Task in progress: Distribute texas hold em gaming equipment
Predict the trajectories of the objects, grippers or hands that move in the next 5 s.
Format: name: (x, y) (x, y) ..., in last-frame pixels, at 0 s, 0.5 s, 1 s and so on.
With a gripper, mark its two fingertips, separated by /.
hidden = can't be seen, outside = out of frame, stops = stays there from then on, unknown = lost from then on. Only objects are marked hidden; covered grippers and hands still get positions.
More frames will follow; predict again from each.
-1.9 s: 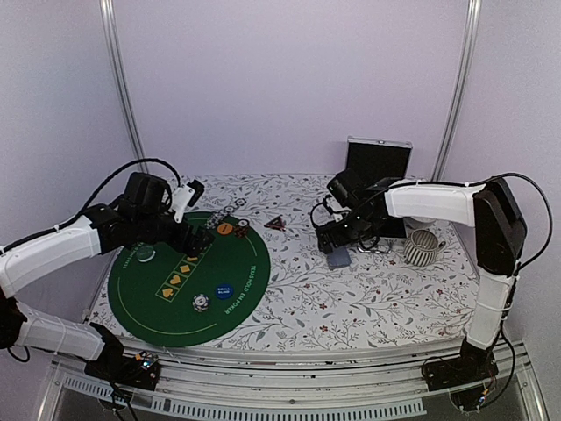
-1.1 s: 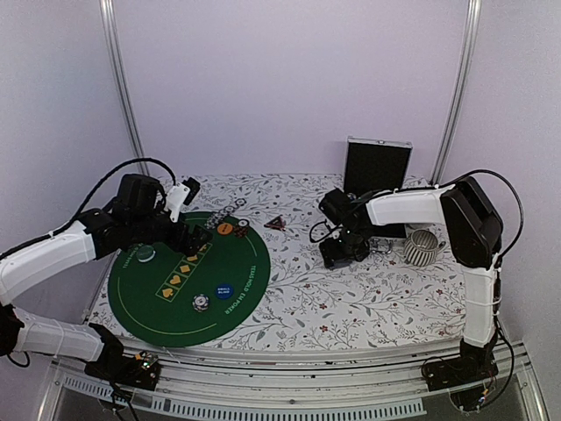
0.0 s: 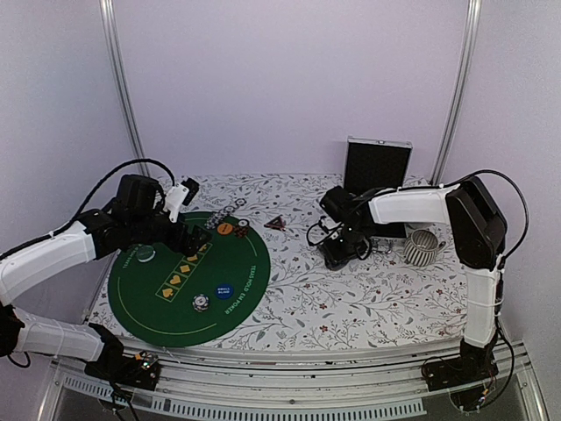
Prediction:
blue-backed card deck: (335, 258) (307, 261) (263, 280) (258, 282) (254, 278) (253, 274) (252, 273) (253, 267) (254, 262) (250, 258) (252, 256)
robot's left gripper: (186, 218)/(212, 235) (195, 221)/(216, 232) (228, 256)/(241, 253) (235, 258)/(242, 256) (220, 251)/(224, 248) (238, 272)/(242, 267) (248, 271)/(250, 268) (250, 268)/(250, 268) (246, 258)/(246, 259) (242, 255)/(242, 256) (242, 253)/(242, 254)
robot's right gripper: (327, 266)/(342, 259) (312, 281)/(324, 271) (274, 296)/(281, 279) (273, 299)/(278, 281) (262, 288)/(268, 269) (262, 286)/(268, 268) (260, 284)/(265, 264) (260, 291)/(269, 252) (282, 243)/(293, 220) (264, 267)/(265, 254) (259, 262)/(259, 260)

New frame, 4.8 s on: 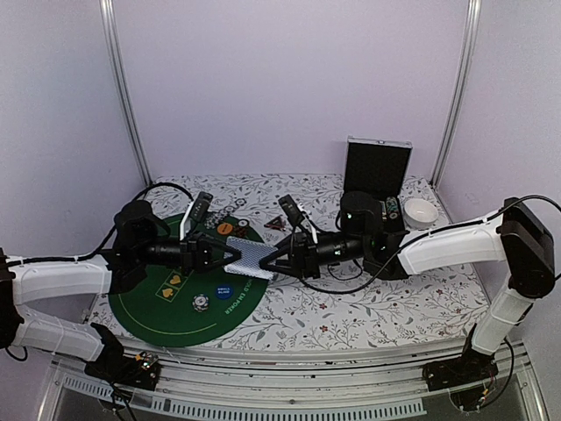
blue-backed card deck: (250, 258) (257, 253) (254, 250) (240, 265) (234, 270) (233, 270) (232, 269) (230, 266) (227, 264) stops
robot's left gripper: (242, 254)/(242, 255) (229, 225)/(237, 253) (235, 237)/(244, 283) (232, 247)/(237, 288) (234, 247)/(239, 283) (234, 253)/(237, 281) (233, 253)/(237, 279) (231, 252)/(235, 277) stops
robot's right gripper: (260, 263)/(260, 260) (265, 259)/(266, 258) (258, 255)/(259, 255) (242, 268)/(243, 267) (238, 270)/(240, 270) (237, 269)/(239, 269) (236, 270)/(240, 267) (235, 264)/(245, 260) (242, 262)/(252, 258) (242, 263)/(252, 258) (248, 252)/(252, 250)

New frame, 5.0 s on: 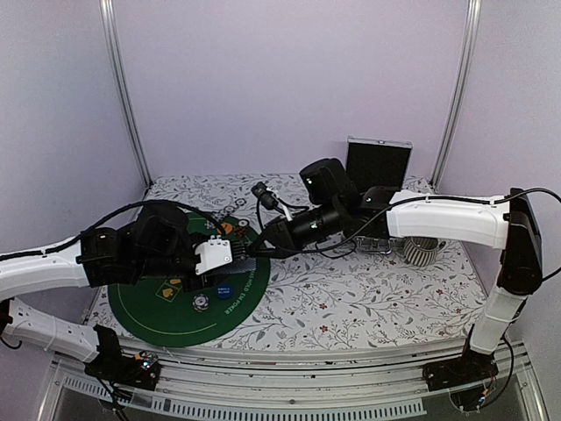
blue-backed card deck: (225, 262) (224, 261) (224, 261) (224, 261) (224, 261) (222, 259) (219, 258) (218, 257) stops
blue-backed playing card: (235, 260) (236, 258) (239, 255) (244, 246) (260, 221) (286, 181) (266, 171) (235, 200) (248, 203) (258, 206) (259, 210)
robot's left gripper: (229, 252)/(232, 274) (228, 252)/(232, 273) (228, 252)/(232, 273) (227, 252)/(231, 274) (226, 253)/(231, 273) (225, 251)/(229, 272) (222, 249)/(227, 270) (220, 249)/(225, 270) stops
robot's right gripper: (248, 252)/(252, 250) (252, 252)/(252, 252) (254, 249)/(254, 249) (260, 239)/(260, 239) (274, 215)/(274, 215) (306, 181)/(306, 181) (282, 170)/(282, 170) (242, 203)/(242, 203) (249, 193)/(249, 193) (265, 206)/(265, 206) (262, 201)/(271, 211)

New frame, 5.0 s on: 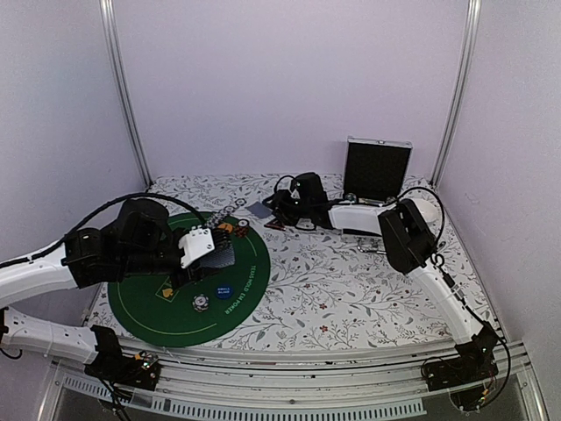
blue-backed playing card: hidden hidden hidden hidden hidden (222, 251) (222, 250) (223, 249) (223, 249) (228, 248) (249, 241)
robot's right gripper: (262, 202)/(271, 211) (261, 175)/(277, 181) (241, 222)/(247, 211) (233, 245)/(239, 233) (222, 242)/(231, 232) (228, 241)/(238, 230) (230, 235)/(238, 226) (233, 231)/(236, 228) (233, 233)/(234, 233) (237, 232)/(237, 232) (255, 215)/(255, 215)

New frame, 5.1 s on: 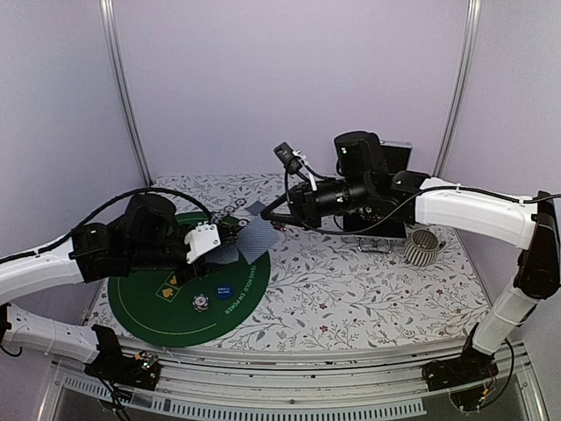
blue-backed playing card: (256, 239) (288, 310) (288, 310) (288, 310) (286, 310) (286, 310) (271, 287) (264, 286) (254, 291) stops
robot's right gripper: (262, 214)/(262, 214) (299, 222)/(299, 222) (296, 290)/(307, 286) (298, 309)/(308, 310) (298, 302)/(303, 305) (298, 301)/(298, 301) (280, 274)/(280, 274) (273, 274)/(273, 274) (260, 269)/(267, 275) (245, 219)/(267, 219) (233, 243)/(245, 230)

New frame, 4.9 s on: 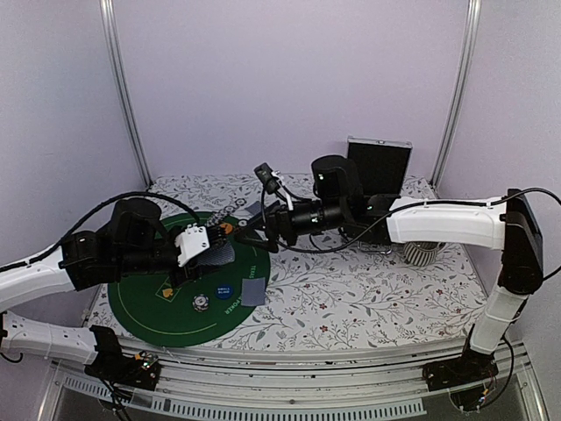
blue-backed playing card: hidden hidden (218, 253) (220, 253) (222, 253) (231, 243) (264, 334) (273, 367) hidden hidden (270, 303)
robot's right gripper: (234, 238)/(246, 225) (216, 249)/(229, 237) (224, 246)/(240, 234) (225, 246)/(234, 237) (232, 239)/(233, 238) (240, 230)/(240, 230) (247, 217)/(247, 217) (271, 290)/(280, 282) (272, 398)/(269, 364) (270, 371)/(270, 366) (264, 313)/(264, 313)

